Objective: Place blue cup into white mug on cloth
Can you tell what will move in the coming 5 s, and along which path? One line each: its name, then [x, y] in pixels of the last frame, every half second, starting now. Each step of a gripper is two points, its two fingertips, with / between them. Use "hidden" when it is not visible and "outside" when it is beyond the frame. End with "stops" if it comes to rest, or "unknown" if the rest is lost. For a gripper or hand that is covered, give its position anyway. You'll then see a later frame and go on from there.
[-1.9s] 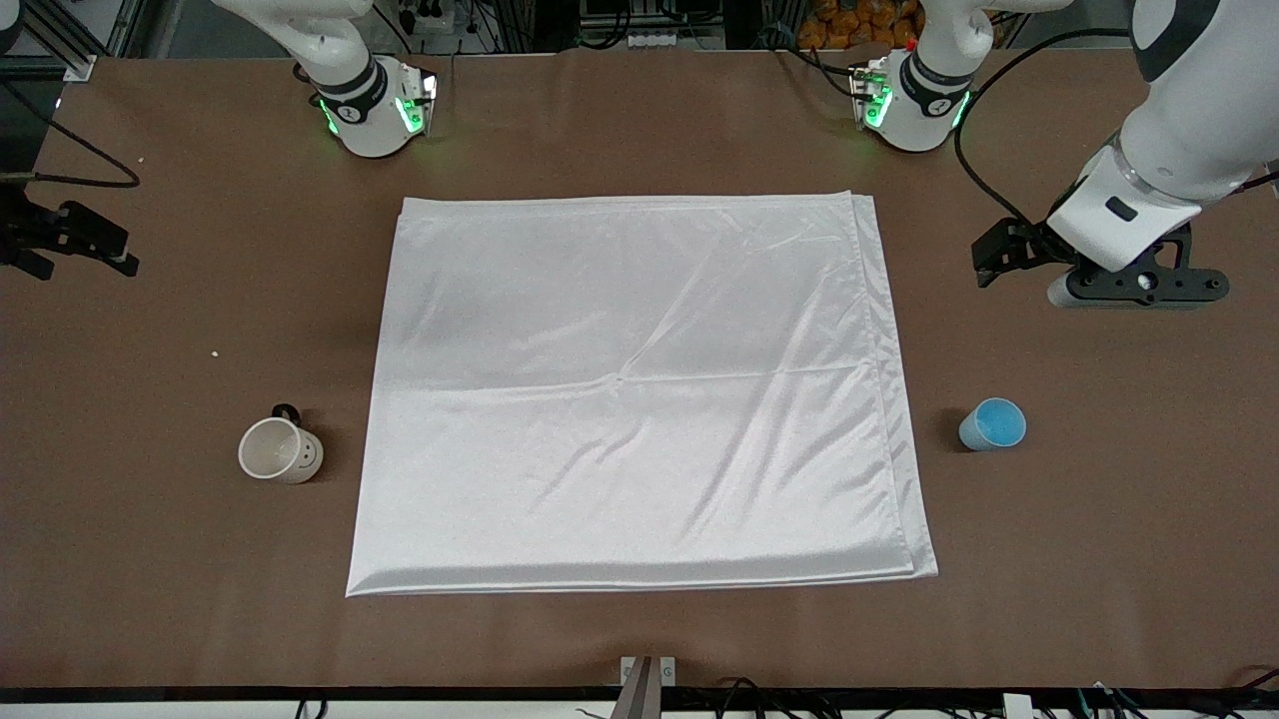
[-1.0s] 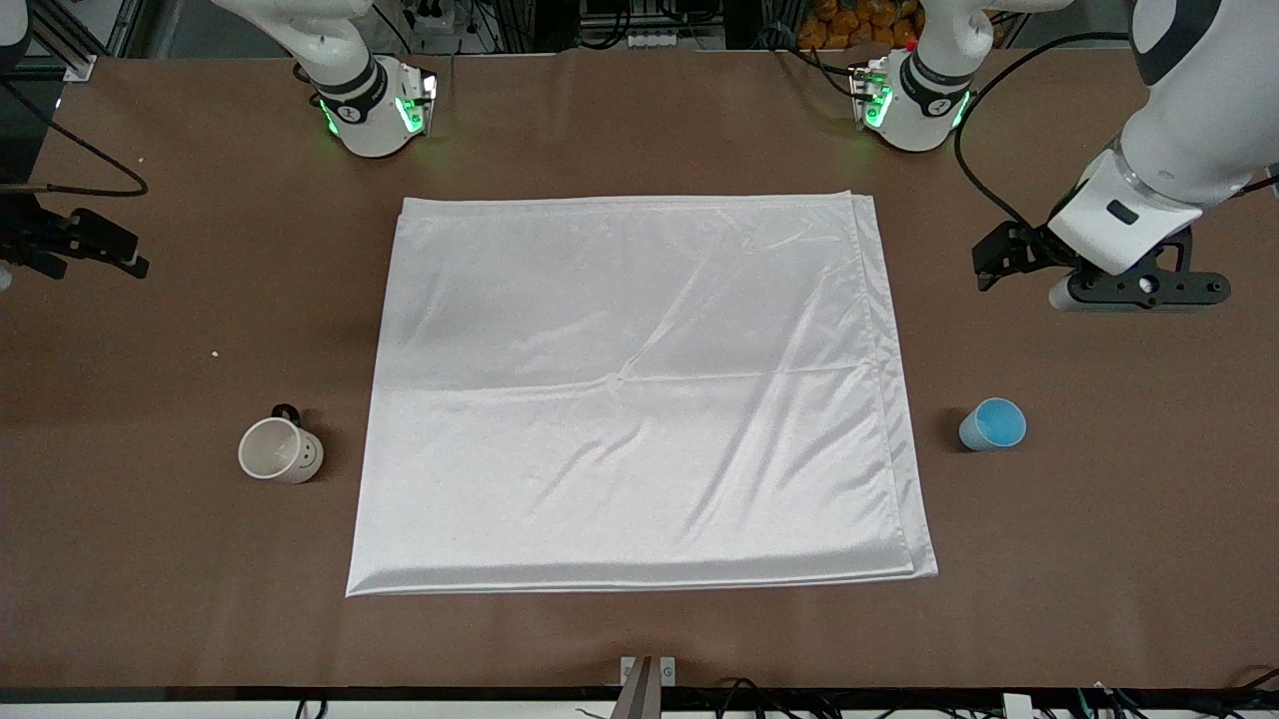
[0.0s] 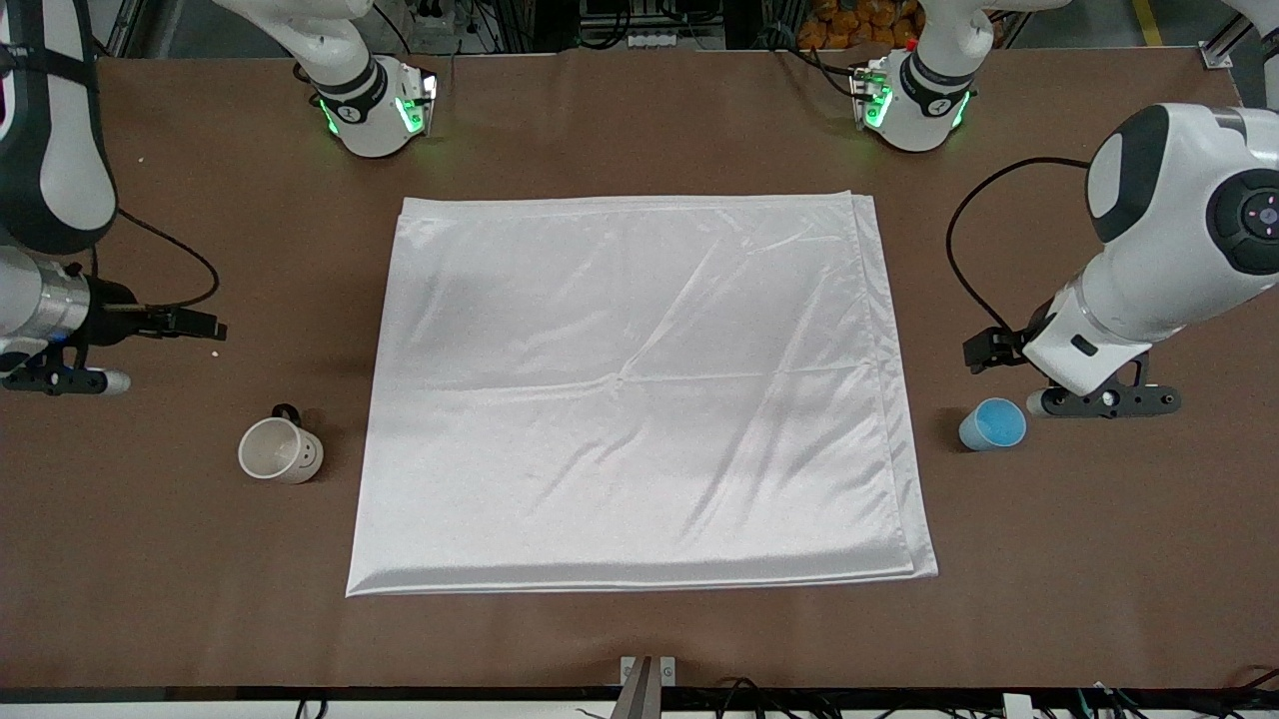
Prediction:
white mug: [280, 447] [280, 447] [280, 447] [280, 447] [280, 447] [278, 453] [273, 471] [269, 485] [261, 486] [313, 482] [437, 461]
robot's left gripper: [976, 368]/[1048, 366] [959, 391]/[1028, 390] [942, 415]/[1006, 415] [939, 429]/[1000, 431] [942, 435]/[1002, 438] [937, 434]/[995, 437] [936, 432]/[993, 435] [948, 433]/[986, 434] [973, 434]/[975, 435] [972, 434]/[974, 434] [982, 439]/[984, 439]
robot's right gripper: [163, 330]/[221, 332] [220, 362]/[273, 363] [260, 392]/[312, 390] [256, 408]/[308, 406] [258, 421]/[309, 420] [255, 433]/[307, 432] [267, 438]/[291, 438] [274, 438]/[285, 438] [259, 439]/[270, 438] [308, 437]/[320, 435] [428, 416]/[440, 415]

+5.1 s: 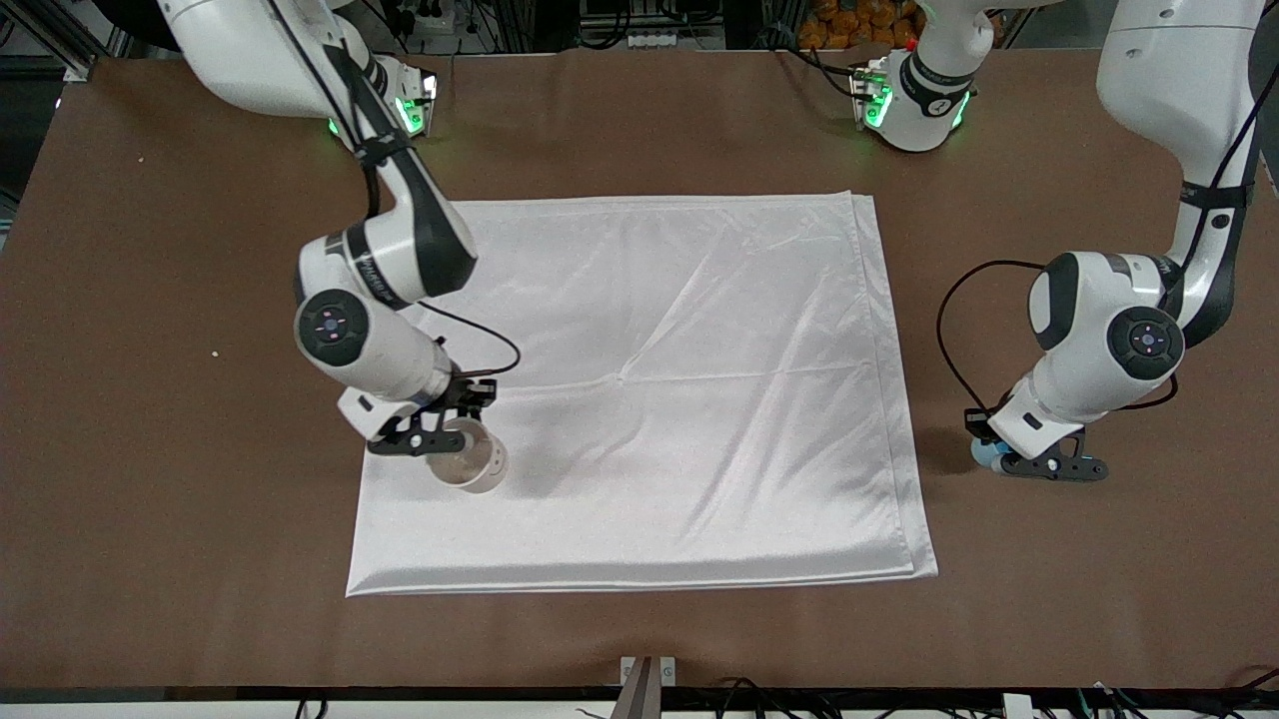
white mug: [466, 455] [550, 423] [582, 415] [586, 416] stops
blue cup: [1001, 445] [1025, 451] [1045, 439] [1006, 427] [967, 415] [913, 393] [832, 355] [767, 338] [712, 339] [674, 351] [642, 367]
robot's left gripper: [985, 441]/[987, 441] [1006, 445]/[1009, 445] [1026, 431]/[1028, 431] [1007, 418]/[1010, 419] [963, 406]/[965, 406] [887, 376]/[890, 377] [801, 334]/[804, 335] [738, 316]/[740, 317] [685, 319]/[687, 320] [648, 330]/[650, 331] [618, 355]/[619, 357]
robot's right gripper: [463, 406]/[475, 405] [545, 381]/[557, 381] [573, 373]/[584, 373] [586, 376]/[596, 376] [588, 375]/[599, 375] [574, 372]/[615, 377] [551, 365]/[607, 376] [475, 380]/[536, 389] [357, 411]/[420, 415] [243, 406]/[306, 405] [210, 372]/[278, 370]

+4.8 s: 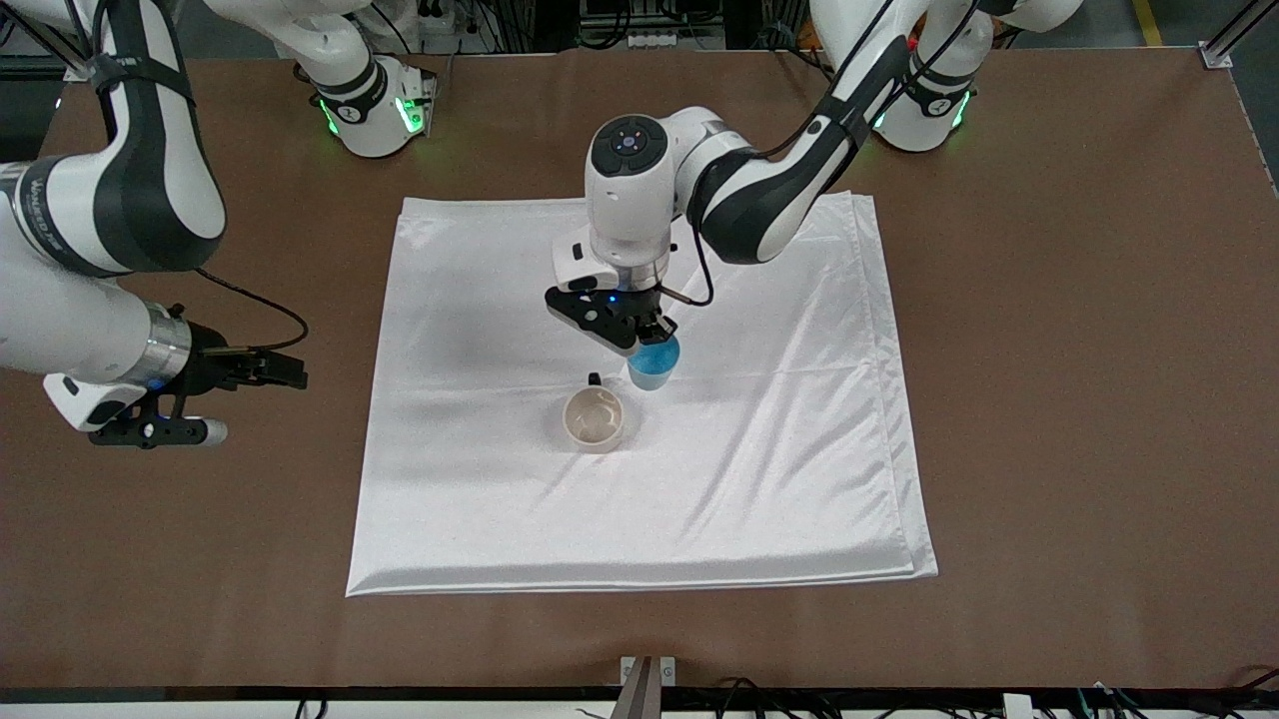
blue cup: [653, 359] [625, 379] [605, 395] [598, 404] [592, 412] stops
robot's left gripper: [629, 342]/[631, 343] [603, 367]/[605, 368] [582, 377]/[584, 379] [585, 386]/[587, 387] [583, 390]/[585, 391] [567, 381]/[593, 400] [564, 374]/[616, 408] [641, 351]/[706, 382] [734, 305]/[810, 330] [835, 262]/[918, 277] [934, 262]/[1018, 264]
robot's right gripper: [236, 382]/[300, 381] [169, 340]/[243, 339] [69, 280]/[151, 277] [31, 253]/[116, 247] [45, 260]/[128, 254] [52, 272]/[133, 267] [51, 277]/[131, 275] stops

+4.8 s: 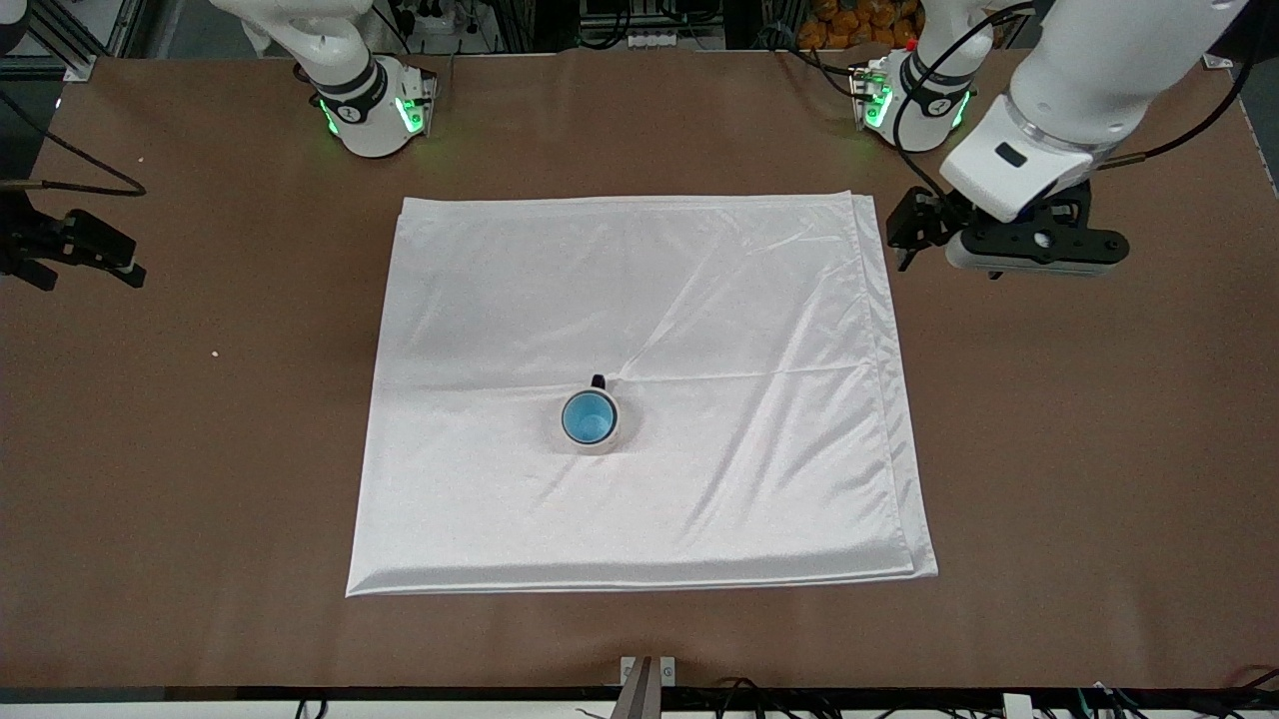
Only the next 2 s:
robot's left gripper: [902, 266]/[985, 273] [949, 219]/[1034, 215] [960, 217]/[1042, 212] [985, 221]/[1067, 216] unknown

